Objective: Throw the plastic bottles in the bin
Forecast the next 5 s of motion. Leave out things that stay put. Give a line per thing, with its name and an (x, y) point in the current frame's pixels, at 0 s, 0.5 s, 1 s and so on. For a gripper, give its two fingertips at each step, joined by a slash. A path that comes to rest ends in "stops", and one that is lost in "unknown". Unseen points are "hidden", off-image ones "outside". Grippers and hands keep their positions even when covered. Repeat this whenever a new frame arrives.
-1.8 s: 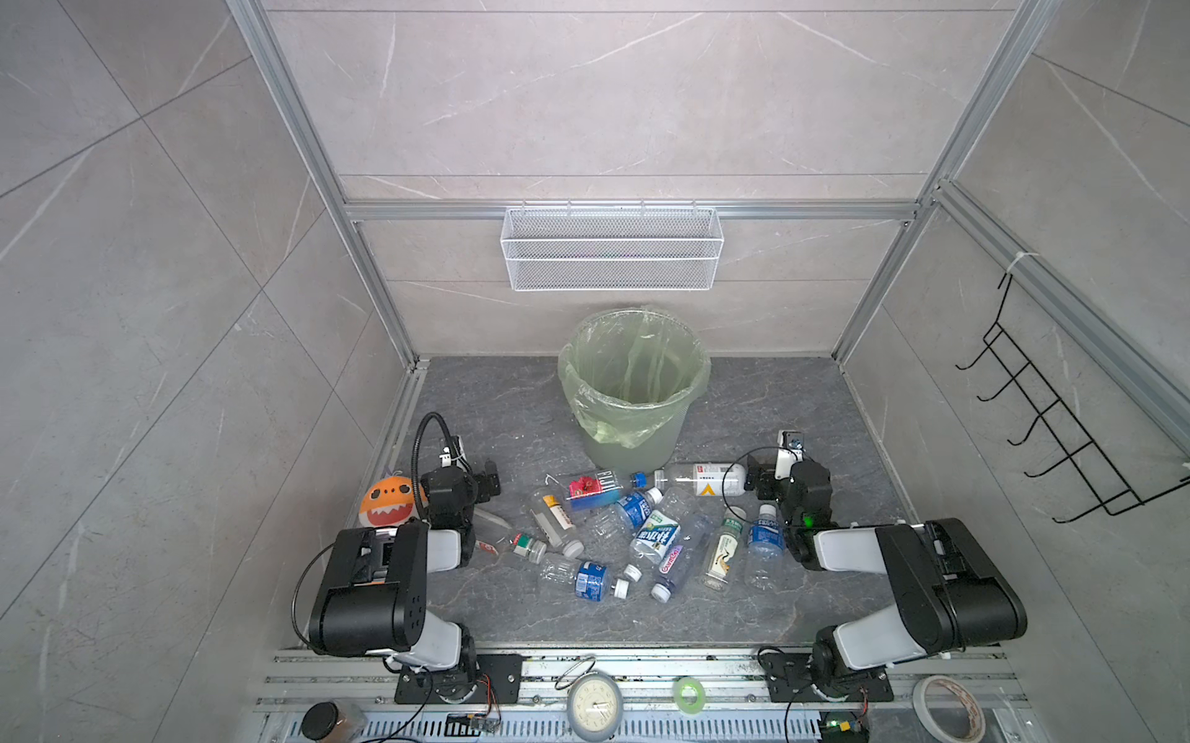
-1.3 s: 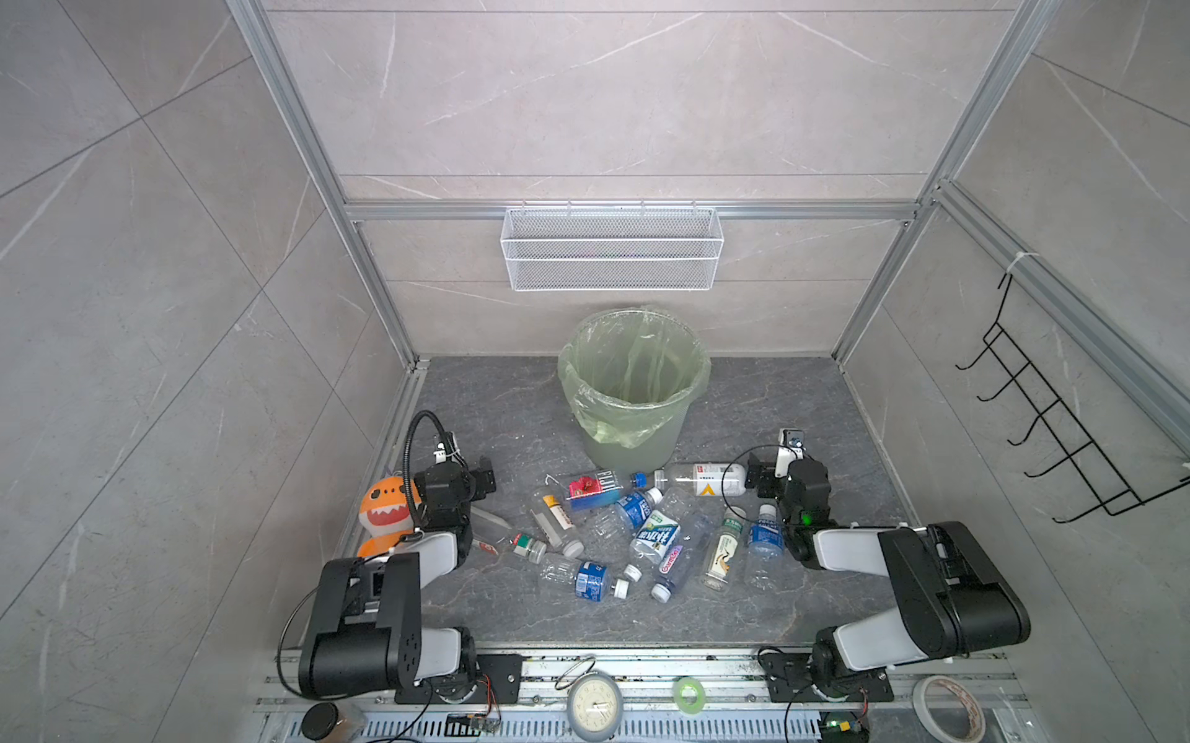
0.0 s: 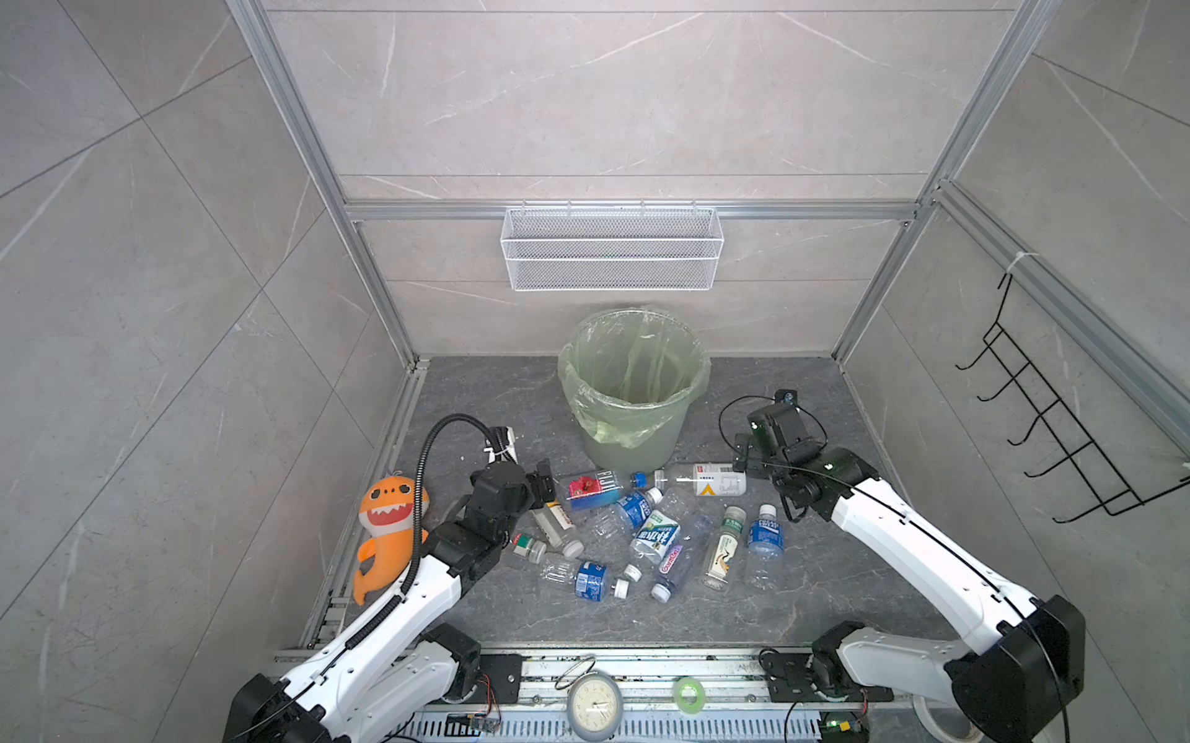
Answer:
small blue-label water bottle: (764, 546) (764, 546) (764, 546) (764, 546) (763, 545) (762, 522) (720, 473) (650, 415) (612, 385) (621, 394) (630, 403)
robot's left gripper: (501, 468)/(547, 462) (537, 495)/(575, 497) (547, 512)/(585, 517) (547, 514)/(584, 520) (547, 518)/(584, 523) (547, 518)/(584, 523) (544, 521)/(580, 525) (541, 520)/(577, 522) (535, 524)/(574, 526) (526, 523)/(564, 522) (517, 518)/(554, 511)
robot's right gripper: (744, 446)/(797, 452) (733, 511)/(781, 512) (741, 542)/(788, 549) (751, 542)/(790, 555) (746, 549)/(779, 560) (751, 531)/(779, 537) (738, 499)/(763, 497) (660, 353)/(703, 345) (645, 336)/(699, 330) (678, 388)/(732, 380) (695, 440)/(748, 429)

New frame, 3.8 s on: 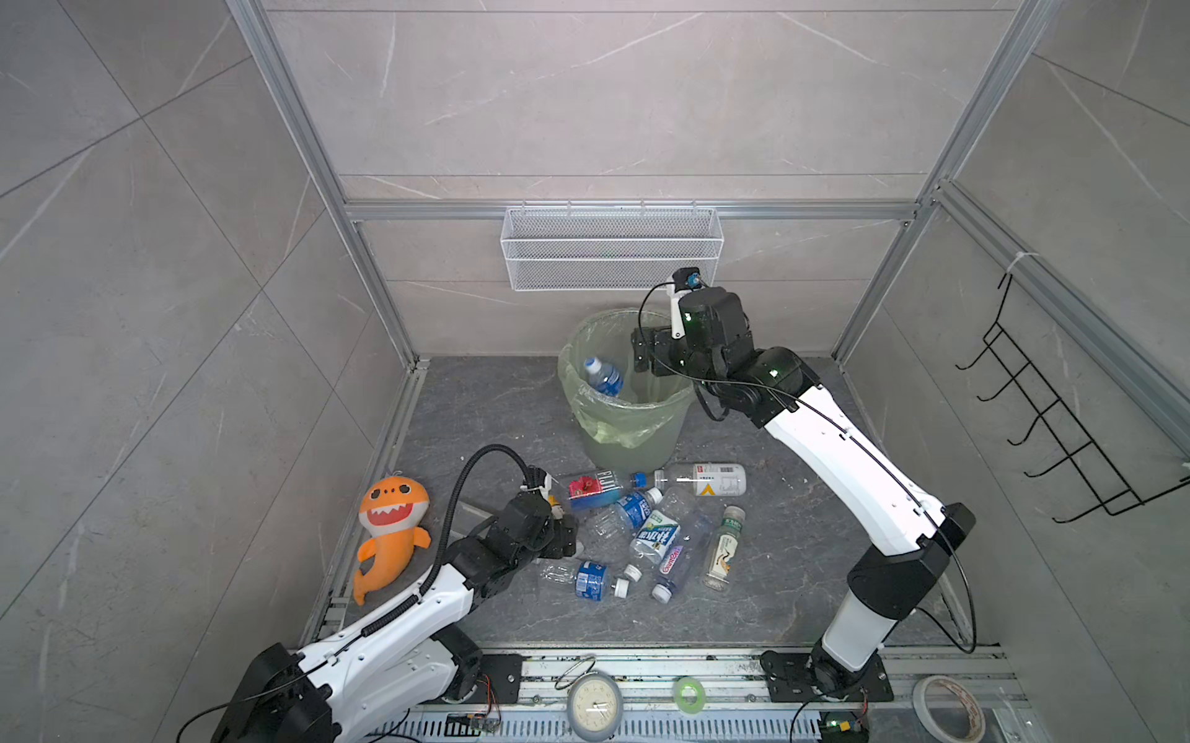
small blue-label water bottle: (608, 381) (617, 390) (627, 399) (634, 407) stops
clear bottle with orange-white label: (556, 522) (556, 522) (556, 522) (556, 522) (556, 522) (554, 519) (552, 510) (550, 500) (546, 493) (541, 490) (535, 486)
robot's left gripper: (538, 521)/(577, 523) (531, 526)/(569, 527) (516, 518)/(553, 514) (525, 521)/(558, 512) (536, 522)/(566, 511) (539, 521)/(568, 511) (541, 503)/(566, 494) (537, 495)/(561, 486) (536, 485)/(559, 476) (526, 499)/(558, 487) (527, 497)/(552, 489)
robot's right gripper: (633, 337)/(686, 330) (668, 362)/(723, 354) (691, 426)/(744, 415) (695, 459)/(745, 447) (700, 454)/(753, 451) (716, 426)/(773, 442) (701, 430)/(758, 444) (691, 426)/(745, 439) (693, 453)/(746, 460) (700, 461)/(754, 467) (703, 469)/(757, 474)

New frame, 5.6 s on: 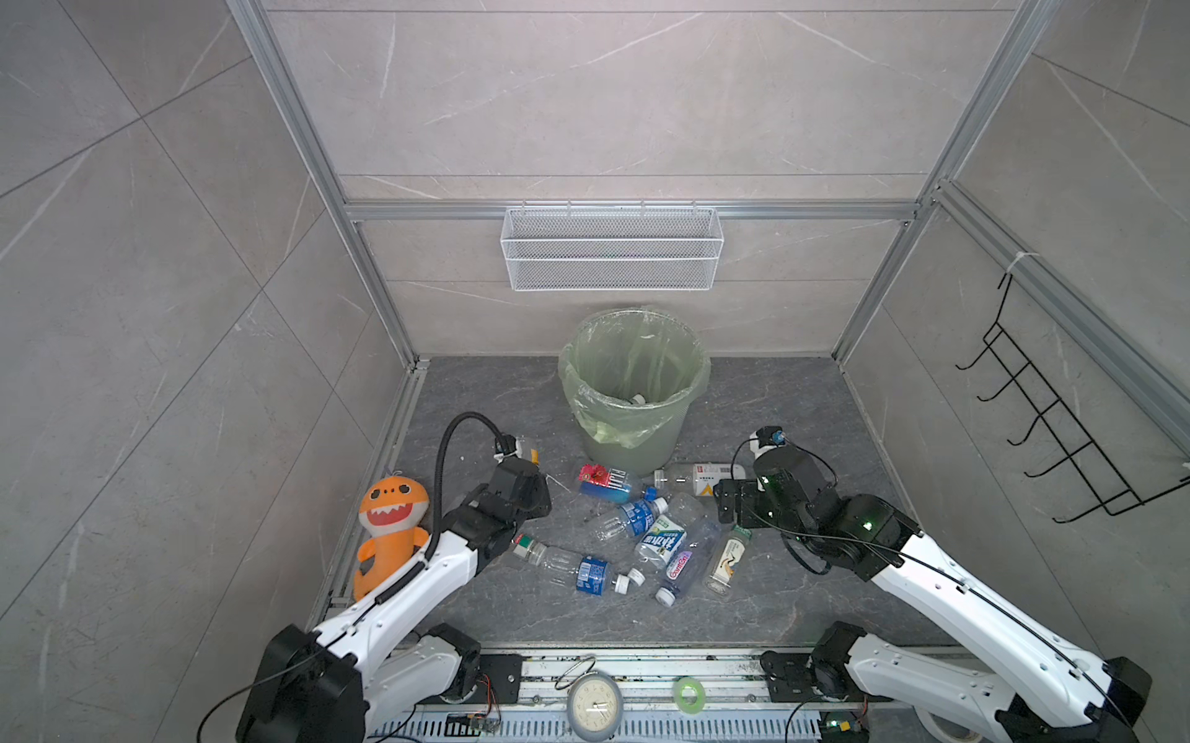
clear bottle with orange-white label: (528, 477) (533, 484) (554, 454) (594, 400) (613, 389) (617, 407) stops
cream-label bottle with green neck: (733, 554) (733, 554) (733, 554) (733, 554) (733, 554) (733, 554) (731, 555) (735, 555) (735, 552) (742, 495) (751, 383)
robot's left gripper: (516, 489)/(543, 484) (526, 500)/(553, 500) (545, 443)/(572, 447) (592, 328)/(637, 336) (555, 356)/(604, 364) (533, 438)/(576, 437) (519, 486)/(562, 482) (519, 495)/(561, 491) (522, 496)/(562, 493) stops
robot's right gripper: (715, 490)/(766, 488) (715, 493)/(765, 488) (714, 491)/(764, 487) (707, 487)/(756, 483) (707, 494)/(757, 491) (710, 525)/(759, 530) (717, 551)/(764, 561) (713, 558)/(754, 567) (722, 560)/(751, 565) (732, 525)/(759, 525) (731, 396)/(760, 392)

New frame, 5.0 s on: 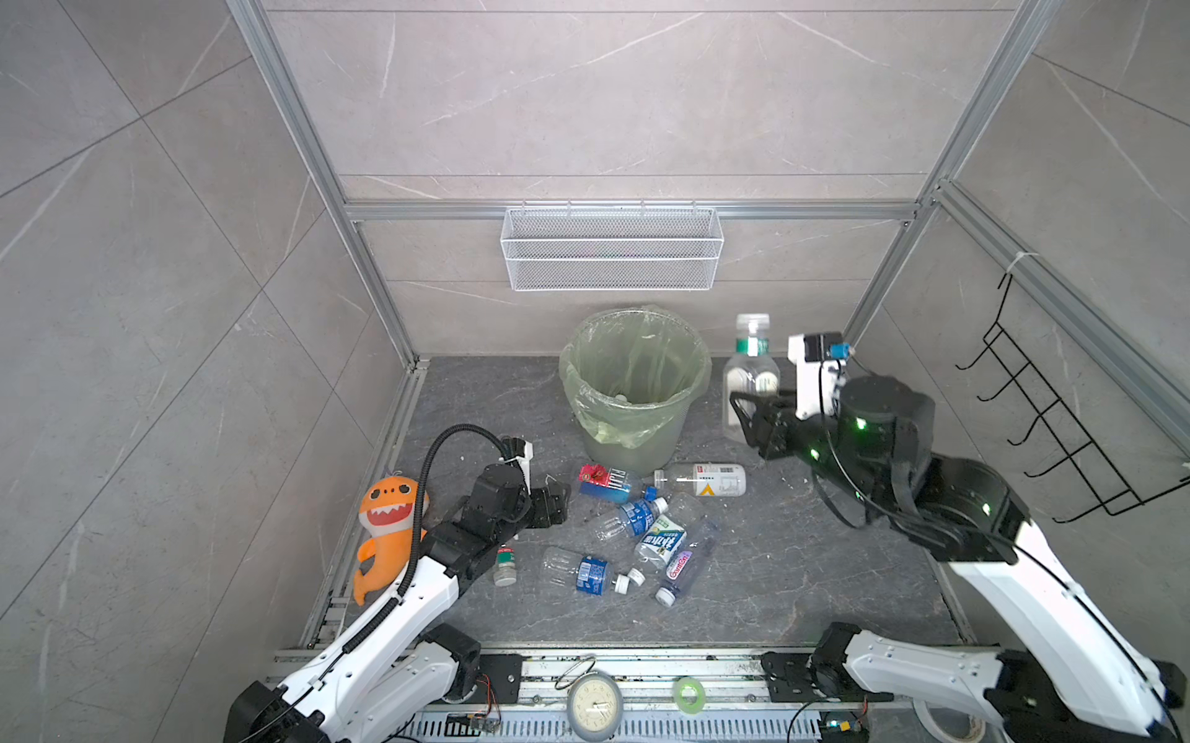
cream-label bottle with green neck: (751, 383) (610, 394) (630, 386) (640, 392) stops
large clear bottle with green band: (504, 535) (504, 535) (504, 535) (504, 535) (504, 535) (504, 535) (505, 534) (509, 531) (513, 506) (516, 468) (557, 375)
robot's left gripper: (530, 490)/(569, 488) (530, 486)/(570, 484) (508, 493)/(550, 487) (483, 509)/(527, 498) (473, 523)/(515, 509) (478, 521)/(517, 506) (485, 524)/(522, 512) (491, 522)/(522, 512) (499, 514)/(525, 506) (509, 471)/(533, 468) (550, 274)/(579, 274)
robot's right gripper: (731, 396)/(760, 392) (650, 298)/(708, 294) (699, 358)/(757, 350) (703, 434)/(756, 425) (712, 465)/(764, 457) (711, 477)/(762, 470) (709, 484)/(759, 479) (707, 484)/(758, 480) (707, 488)/(758, 485) (708, 487)/(757, 483) (705, 475)/(755, 471)

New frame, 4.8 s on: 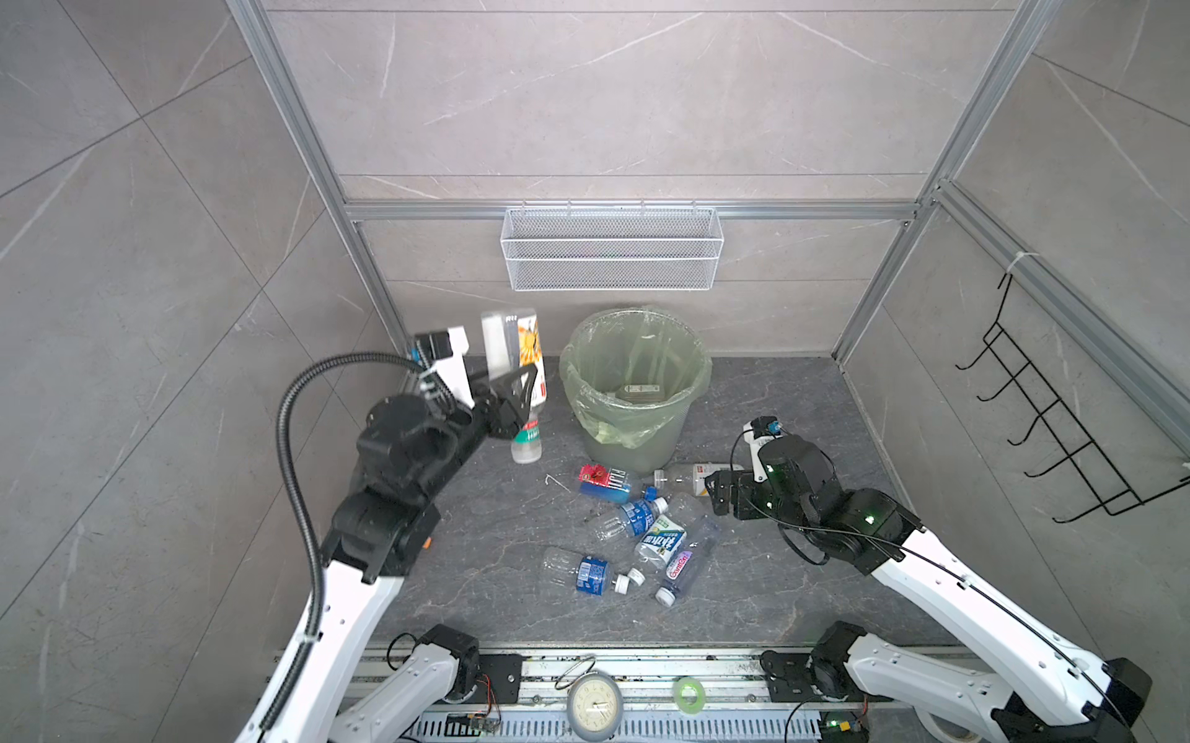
large clear bottle with green band: (517, 381) (617, 366) (615, 376) stops
purple-label clear bottle: (688, 563) (688, 563) (688, 563) (688, 563) (688, 563) (688, 563) (688, 563) (695, 564) (700, 567) (703, 572) (714, 566)
robot's left gripper: (512, 366)/(539, 367) (583, 297)/(624, 292) (549, 313)/(594, 312) (533, 390)/(578, 388) (519, 449)/(564, 448) (525, 491)/(569, 490) (529, 502)/(572, 500) (533, 506)/(577, 504) (537, 509)/(580, 508) stops
robot's right gripper: (706, 481)/(756, 478) (708, 472)/(758, 468) (710, 472)/(761, 468) (704, 491)/(753, 488) (695, 515)/(746, 515) (684, 549)/(735, 550) (670, 559)/(719, 563) (683, 562)/(730, 568) (690, 565)/(729, 568) (689, 571)/(721, 573) (691, 566)/(713, 566)

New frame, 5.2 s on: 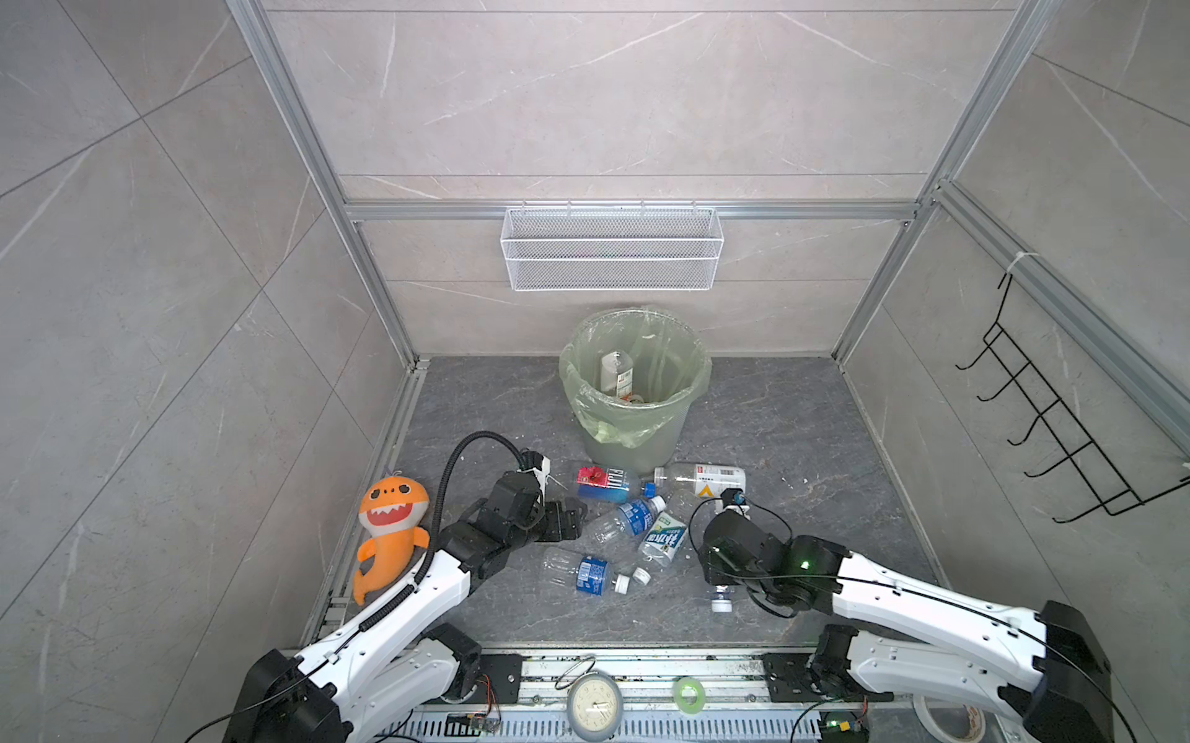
purple-label clear bottle: (720, 561) (755, 509) (712, 361) (659, 382) (653, 399) stops
robot's left gripper: (543, 510)/(586, 509) (542, 510)/(585, 509) (541, 513)/(584, 512) (537, 518)/(580, 518) (548, 529)/(592, 535) (568, 535)/(612, 551) (595, 516)/(632, 537) (600, 521)/(632, 543) (602, 520)/(633, 542) (606, 521)/(629, 539) (600, 514)/(625, 533)
robot's right gripper: (700, 554)/(723, 554) (732, 508)/(756, 504) (661, 309)/(707, 302) (649, 321)/(703, 315) (694, 377)/(748, 370) (709, 451)/(760, 444) (715, 491)/(764, 487) (716, 504)/(765, 501) stops

